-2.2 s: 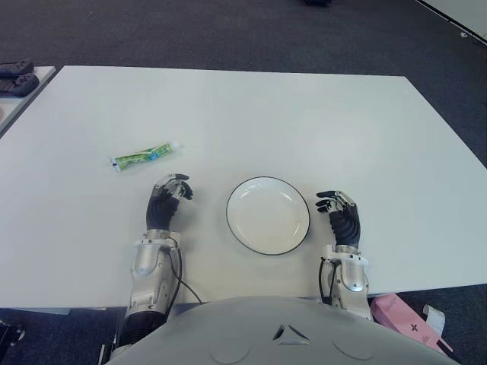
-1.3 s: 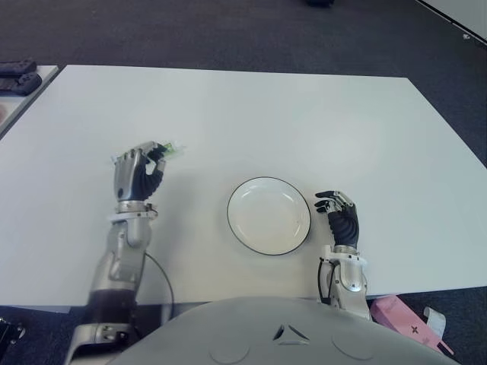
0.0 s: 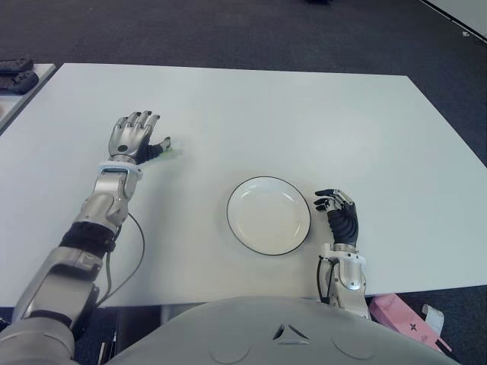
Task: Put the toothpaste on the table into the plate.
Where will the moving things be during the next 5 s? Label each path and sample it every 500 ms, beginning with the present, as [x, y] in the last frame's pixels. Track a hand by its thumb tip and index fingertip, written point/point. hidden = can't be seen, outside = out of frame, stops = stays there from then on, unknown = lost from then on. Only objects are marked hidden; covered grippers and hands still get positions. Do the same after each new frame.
left robot hand: [168, 138]/[159, 116] [177, 148]/[171, 126] [182, 160]/[180, 140] [180, 168]/[183, 148] [179, 170]/[183, 151] [173, 166]/[175, 147] [169, 151]/[166, 127] [163, 131]/[154, 104] [155, 129]/[146, 104] [152, 136]/[144, 113] [151, 152]/[146, 128]

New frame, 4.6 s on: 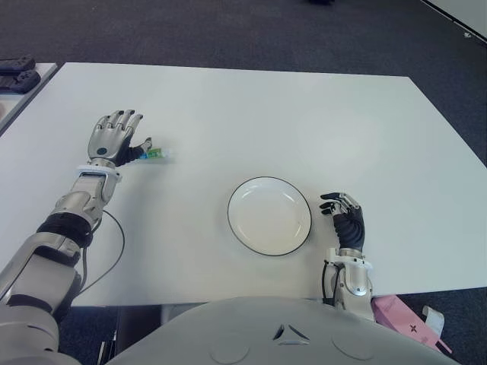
green toothpaste tube: [138, 154] [138, 154] [138, 154] [135, 157] [135, 156] [138, 152] [136, 152] [132, 154] [132, 156] [132, 156] [153, 150]
left robot hand: [150, 138]/[142, 116] [151, 157]/[148, 133] [154, 166]/[154, 147] [155, 168]/[157, 149] [158, 167]/[160, 148] [161, 161]/[163, 144] [159, 159]/[166, 144] [157, 158]/[165, 146] [157, 157]/[164, 145] [157, 156]/[164, 144] [176, 154]/[184, 140]
right robot hand: [322, 212]/[320, 196] [322, 212]/[320, 197] [323, 215]/[321, 199] [324, 217]/[322, 201] [325, 219]/[323, 203] [326, 219]/[324, 203] [327, 219]/[325, 203] [329, 220]/[326, 204] [329, 219]/[326, 203] stops

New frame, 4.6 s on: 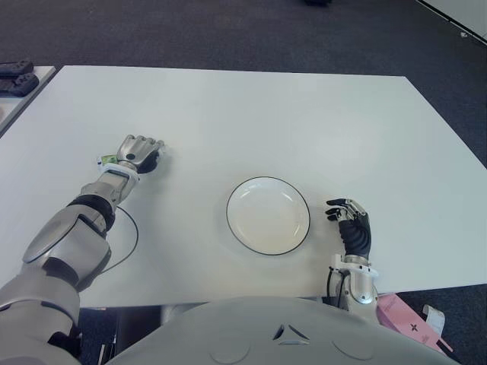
green toothpaste tube: [132, 156] [158, 148] [184, 140] [210, 139] [234, 167] [257, 195] [265, 206] [262, 206] [260, 207] [262, 208] [266, 209]
left robot hand: [157, 156]/[164, 144] [181, 153]/[190, 139] [205, 150]/[216, 133] [228, 154]/[241, 136] [248, 184]/[265, 170] [269, 215]/[289, 205] [274, 227]/[299, 217] [270, 228]/[301, 214] [266, 229]/[302, 211] [264, 233]/[301, 205] [263, 238]/[299, 197]

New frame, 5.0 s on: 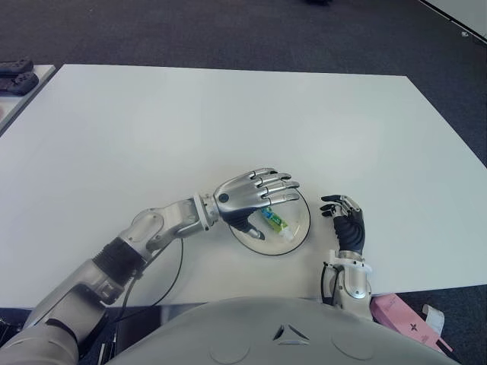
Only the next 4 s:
left robot hand: [263, 238]/[299, 197] [246, 207]/[266, 173] [228, 176]/[233, 148] [212, 153]/[206, 131] [201, 159]/[201, 142] [189, 165]/[196, 154] [182, 169]/[192, 161] [180, 175]/[191, 167] [179, 180]/[189, 172]

